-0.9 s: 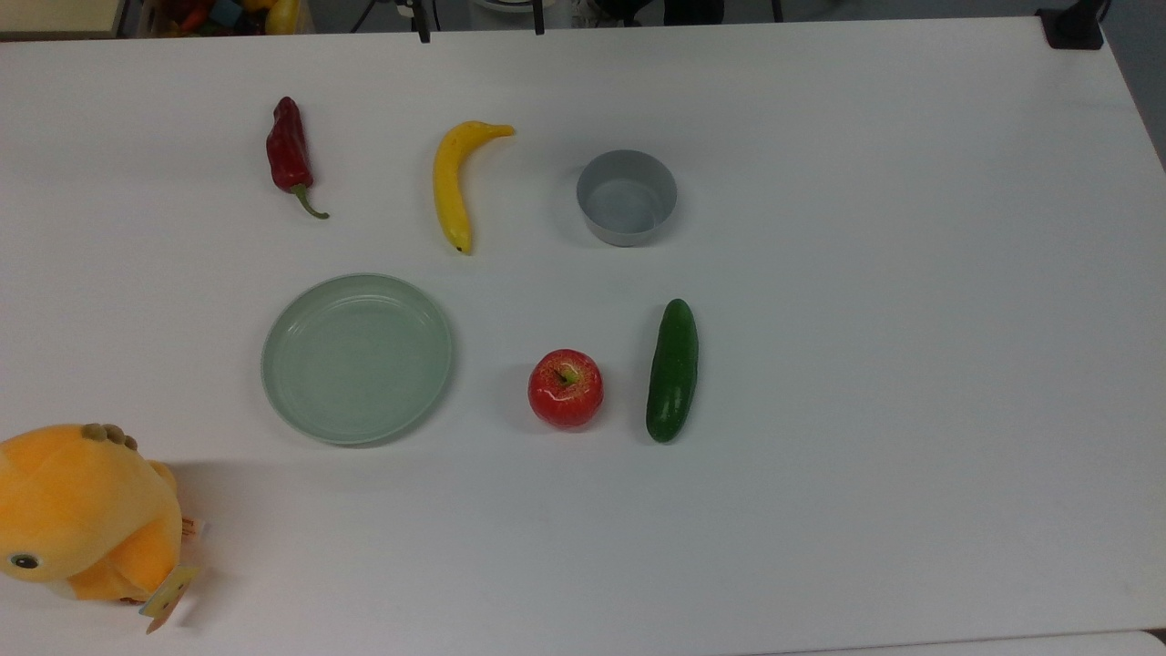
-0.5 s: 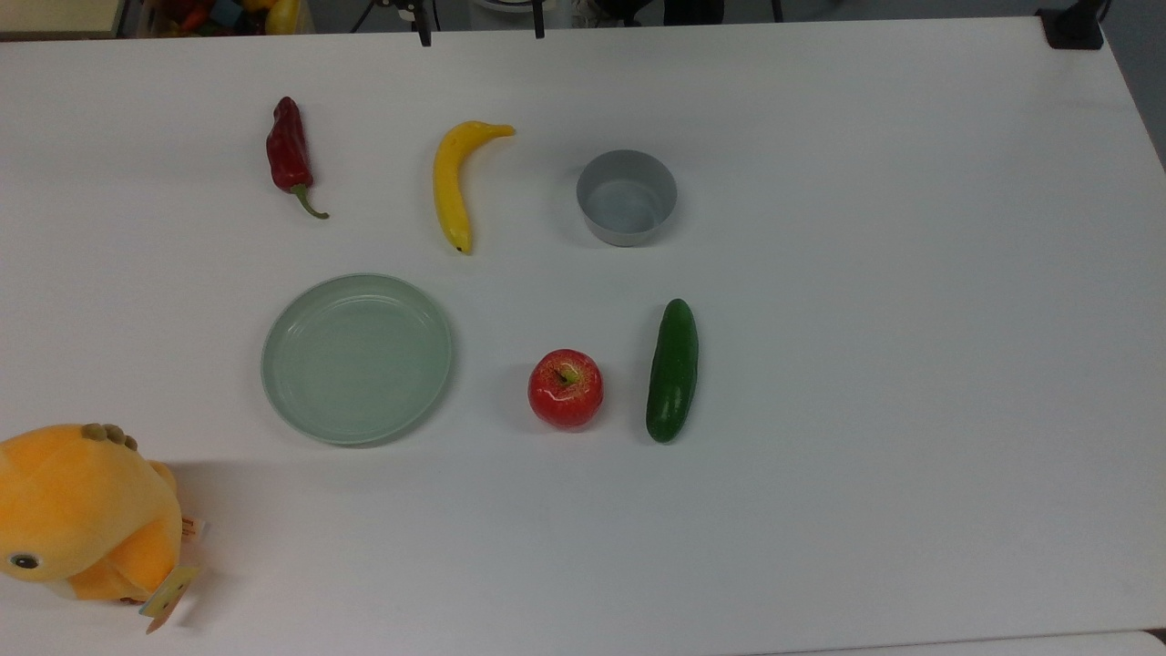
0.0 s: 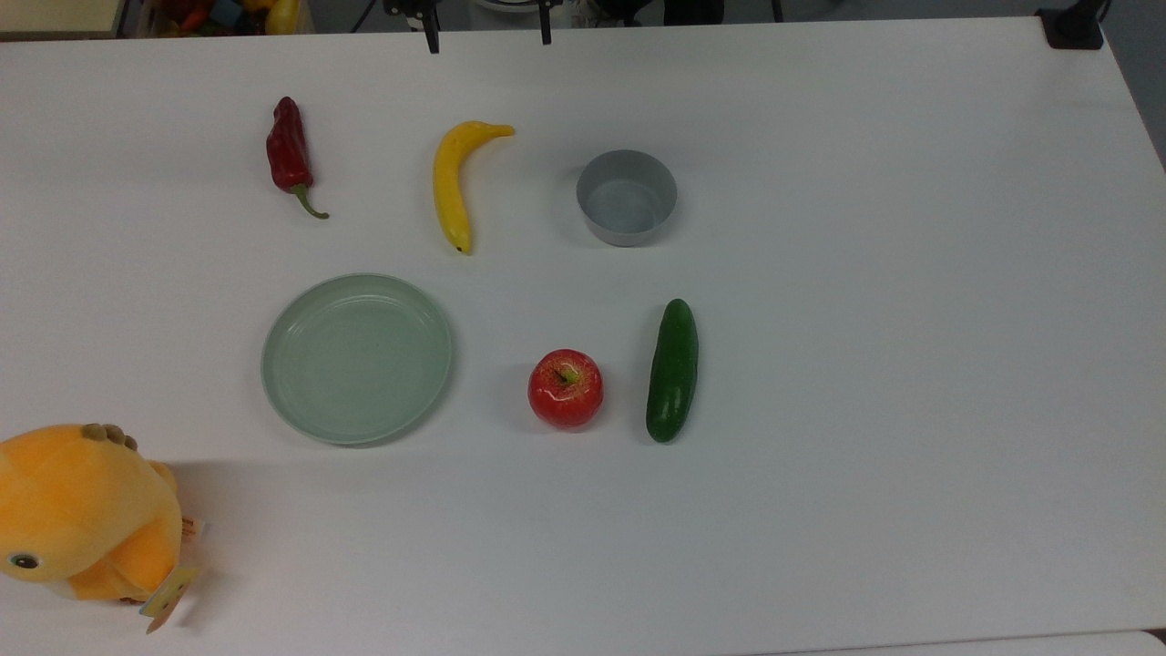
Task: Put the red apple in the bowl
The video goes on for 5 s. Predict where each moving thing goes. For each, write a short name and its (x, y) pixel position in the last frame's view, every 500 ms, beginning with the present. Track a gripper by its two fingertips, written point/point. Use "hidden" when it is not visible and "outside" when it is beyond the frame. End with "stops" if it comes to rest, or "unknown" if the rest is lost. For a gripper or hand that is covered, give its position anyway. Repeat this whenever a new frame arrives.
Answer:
red apple: (565, 388) (565, 388) (565, 388) (565, 388) (565, 388) (560, 389) (552, 379) (541, 312) (537, 164) (568, 77) (600, 101)
gripper: (439, 48)/(540, 40) (451, 156)/(553, 147) (490, 265)/(587, 255) (512, 326)/(602, 317) (517, 371)/(603, 364) (519, 389)/(601, 384) (520, 394)/(588, 389) (505, 354)/(580, 351) (488, 161)/(571, 162) (533, 57)/(606, 50) (567, 106)/(632, 96)

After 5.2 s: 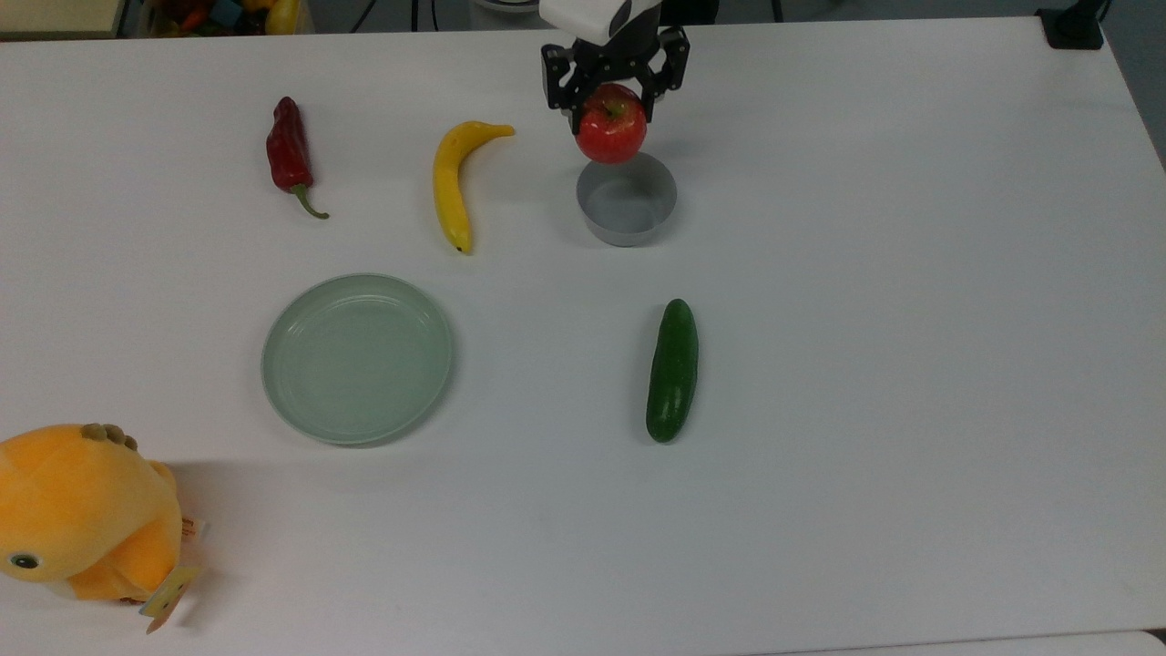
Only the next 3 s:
red apple: (610, 124) (636, 173) (638, 184) (618, 185) (618, 185) (625, 182) (630, 182)
gripper: (577, 127)/(641, 117) (608, 181)/(670, 171) (606, 188)/(675, 177) (598, 168)/(675, 157) (525, 36)/(622, 40) outside (421, 35)/(524, 35)

